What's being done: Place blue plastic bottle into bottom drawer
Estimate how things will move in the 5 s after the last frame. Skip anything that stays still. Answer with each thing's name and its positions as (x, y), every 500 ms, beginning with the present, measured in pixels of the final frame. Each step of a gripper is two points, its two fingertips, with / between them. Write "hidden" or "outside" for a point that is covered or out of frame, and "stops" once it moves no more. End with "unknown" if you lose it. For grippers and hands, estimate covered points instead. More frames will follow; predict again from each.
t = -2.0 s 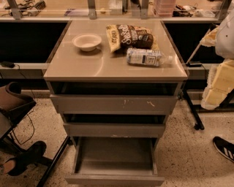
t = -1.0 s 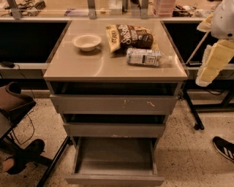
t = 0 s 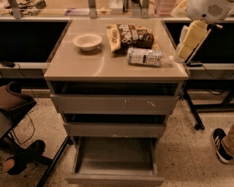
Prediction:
clear plastic bottle with blue label: (148, 57) (148, 57) (148, 57) (148, 57) (148, 57) (148, 57) (148, 58) (147, 59) (153, 63) (162, 69) (171, 74)
robot gripper with yellow fingers: (178, 61)/(172, 14) (158, 50)/(151, 9) (152, 46)/(146, 7) (149, 50)/(144, 12) (144, 64)/(140, 34) (141, 71)/(138, 44) (138, 73)/(137, 48) (136, 70)/(136, 52) (141, 73)/(141, 57) (151, 79)/(149, 61) (160, 85)/(156, 65)

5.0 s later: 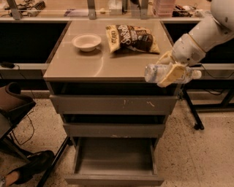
clear plastic bottle with blue label: (171, 74) (169, 80) (172, 80) (170, 90) (169, 111) (161, 131) (149, 162) (137, 165) (132, 164) (135, 164) (133, 154)
robot gripper with yellow fingers: (160, 85)/(156, 65) (158, 91)/(154, 71) (160, 91)/(156, 71) (158, 103)/(155, 81) (162, 124)/(158, 101) (156, 144)/(153, 121) (145, 174)/(143, 153) (133, 175)/(133, 158) (127, 173)/(128, 157) (129, 172)/(132, 156) (126, 160)/(129, 146)

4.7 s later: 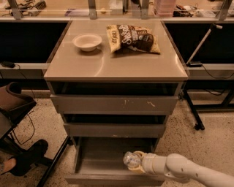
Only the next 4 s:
clear plastic bottle with blue label: (136, 161) (131, 150) (129, 148) (129, 151) (129, 153) (128, 156) (128, 158) (128, 159) (127, 161)
robot gripper with yellow fingers: (129, 168)/(132, 154) (125, 156)/(128, 142) (123, 154)/(127, 140) (122, 156)/(126, 143) (122, 159)/(126, 146) (122, 161)/(125, 149) (121, 163)/(125, 151) (121, 165)/(127, 149) (120, 168)/(130, 145)

